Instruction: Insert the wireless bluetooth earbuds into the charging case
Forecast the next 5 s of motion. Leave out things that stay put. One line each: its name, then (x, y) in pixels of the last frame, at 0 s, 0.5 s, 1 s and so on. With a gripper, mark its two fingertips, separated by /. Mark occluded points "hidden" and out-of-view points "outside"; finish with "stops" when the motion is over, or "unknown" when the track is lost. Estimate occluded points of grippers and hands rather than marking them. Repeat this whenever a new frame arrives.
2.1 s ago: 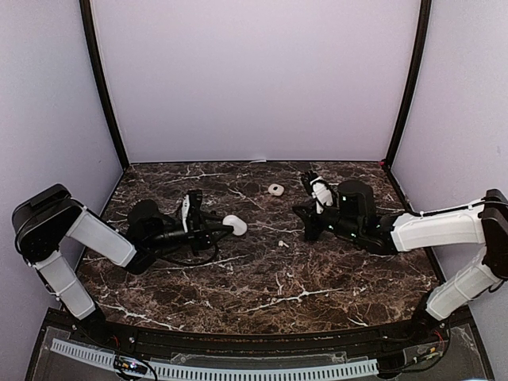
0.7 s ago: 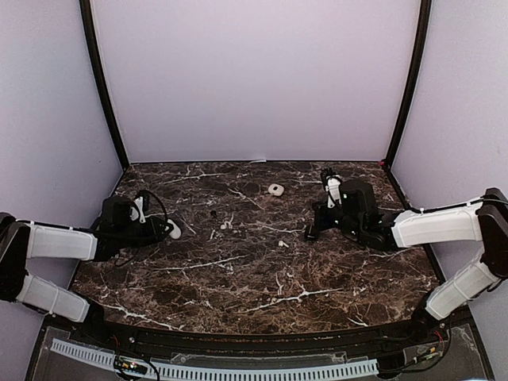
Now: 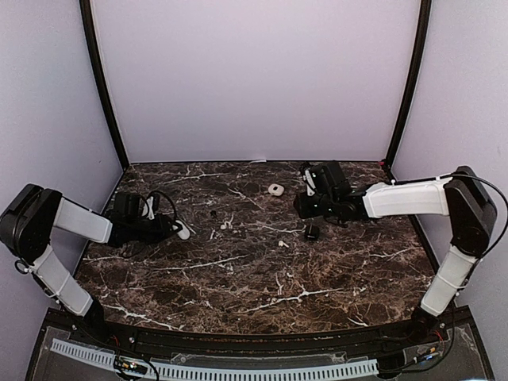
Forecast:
cream hinged charging case: (275, 190) (275, 190) (275, 190) (275, 190) (275, 190) (275, 190) (275, 190) (277, 191) (281, 184) (280, 198) (279, 227)
robot's left gripper: (175, 231)/(181, 228) (159, 228)/(176, 220) (158, 226)/(173, 220) (157, 226)/(171, 221) (156, 224)/(169, 218) (156, 224)/(169, 219) (156, 225)/(169, 219) (156, 224)/(169, 219) (155, 223)/(168, 218) (152, 226)/(166, 217) (202, 242)/(211, 241)
robot's right gripper: (295, 203)/(306, 201) (276, 200)/(300, 193) (277, 191)/(295, 178) (272, 195)/(286, 181) (276, 193)/(289, 179) (274, 198)/(285, 187) (271, 197)/(279, 187) (271, 196)/(278, 189) (278, 189)/(285, 182) (277, 203)/(285, 194) (275, 235)/(283, 222)

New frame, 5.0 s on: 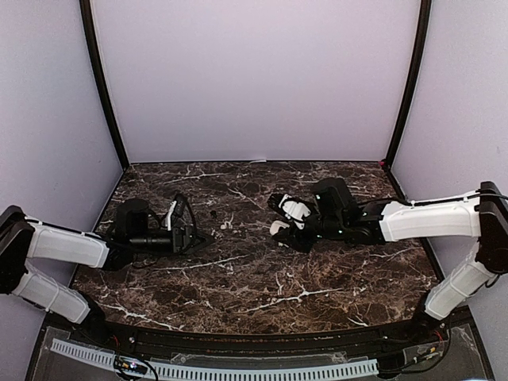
cream hinged charging case: (279, 229) (271, 244) (264, 253) (263, 257) (262, 256) (261, 254) (260, 251) (260, 247) (258, 248) (257, 251) (257, 253)
robot's left gripper: (205, 241)/(213, 240) (230, 234)/(234, 236) (248, 249)/(250, 253) (253, 251)/(255, 254) (257, 253)/(258, 255) (259, 257)/(260, 258) (259, 257)/(259, 259) (254, 250)/(255, 253) (251, 251)/(252, 255) (252, 253)/(252, 256) (253, 255)/(253, 259)
robot's right gripper: (275, 237)/(282, 224) (266, 252)/(273, 236) (261, 258)/(267, 242) (259, 266)/(264, 250) (257, 263)/(263, 248) (257, 261)/(264, 246) (252, 271)/(264, 241) (258, 256)/(269, 227) (264, 255)/(268, 235) (263, 250)/(267, 237) (270, 238)/(276, 228)

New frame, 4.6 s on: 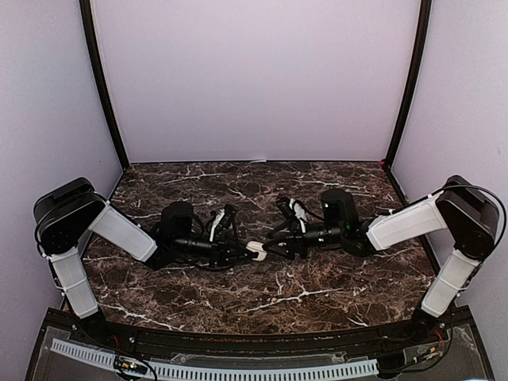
cream hinged charging case: (256, 251) (258, 253) (259, 256) (258, 259) (259, 260) (255, 254) (243, 239) (231, 229) stops
robot's left gripper: (251, 252)/(252, 256) (253, 256)/(253, 260) (253, 257)/(253, 261) (253, 260)/(253, 264) (252, 262)/(253, 266) (253, 262)/(254, 266) (234, 239)/(236, 243) (224, 232)/(227, 235) stops
robot's right gripper: (265, 246)/(269, 235) (270, 240)/(274, 229) (267, 250)/(266, 237) (259, 255)/(259, 245) (262, 246)/(265, 238) (272, 238)/(277, 231) (279, 230)/(286, 223) (280, 227)/(286, 223) (276, 239)/(283, 235) (277, 246)/(282, 242) (279, 245)/(282, 243)

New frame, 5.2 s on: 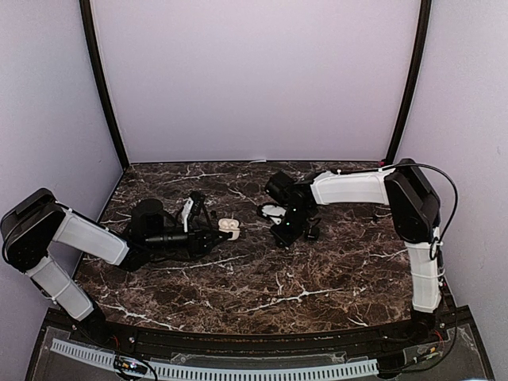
cream hinged charging case: (229, 229) (233, 233) (236, 237) (238, 240) (241, 241) (245, 236) (248, 232) stops
cream wireless earbud: (283, 244) hidden hidden hidden (259, 220) (256, 222) (253, 225) (248, 227) (245, 229) stops
robot's left gripper: (224, 233)/(226, 236) (225, 234)/(227, 237) (231, 241)/(233, 245) (233, 246)/(235, 252) (236, 244)/(238, 251) (243, 235)/(244, 242) (245, 235)/(247, 242) (246, 236)/(248, 243) (247, 237)/(249, 244) stops
robot's right gripper: (279, 246)/(282, 243) (277, 239)/(279, 236) (261, 232)/(264, 229) (257, 224)/(259, 220) (257, 224)/(259, 220) (252, 231)/(254, 226) (252, 228)/(254, 224) (245, 232)/(247, 228) stops

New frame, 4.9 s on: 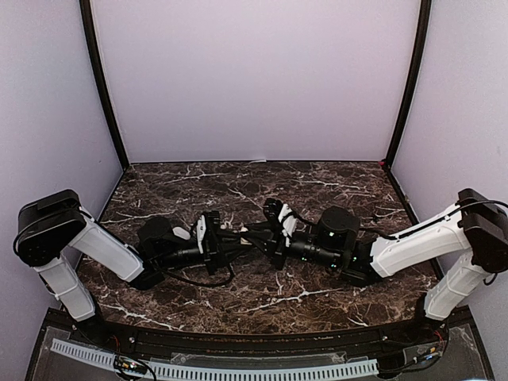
cream hinged charging case: (249, 235) (250, 236) (250, 236) (249, 236) (235, 239) (214, 241) (201, 231) stops
cream wireless earbud: (244, 230) (245, 231) (251, 253) (260, 291) (264, 305) stops
robot's left gripper: (248, 239)/(250, 247) (248, 239)/(250, 246) (248, 238)/(249, 245) (247, 238)/(249, 245) (225, 238)/(228, 244) (209, 246)/(212, 251) (195, 234)/(199, 239) stops
robot's right gripper: (242, 234)/(244, 229) (241, 234)/(243, 229) (244, 239)/(248, 229) (248, 236)/(253, 227) (277, 260)/(281, 256) (272, 277)/(279, 274) (264, 289)/(272, 286) (257, 303)/(267, 299) (259, 308)/(268, 304) stops

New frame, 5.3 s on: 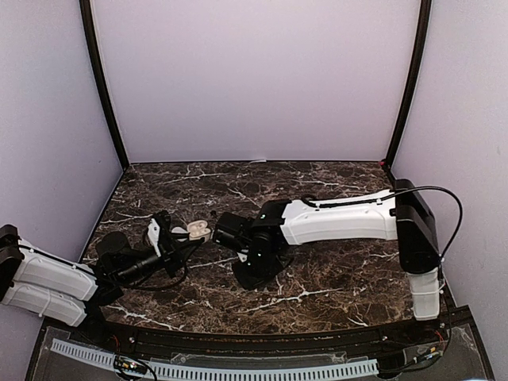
cream hinged charging case: (199, 231) (220, 236) (241, 240) (241, 235) (241, 230) (242, 229) stops
robot's left gripper: (194, 236)/(199, 241) (206, 246)/(209, 252) (237, 242)/(239, 249) (239, 240)/(242, 247) (237, 234)/(240, 241) (239, 235)/(242, 241) (239, 234)/(243, 241) stops
robot's right gripper: (250, 286)/(255, 284) (245, 239)/(248, 235) (235, 235)/(236, 229) (238, 233)/(241, 228) (235, 232)/(237, 228) (233, 232)/(235, 227) stops

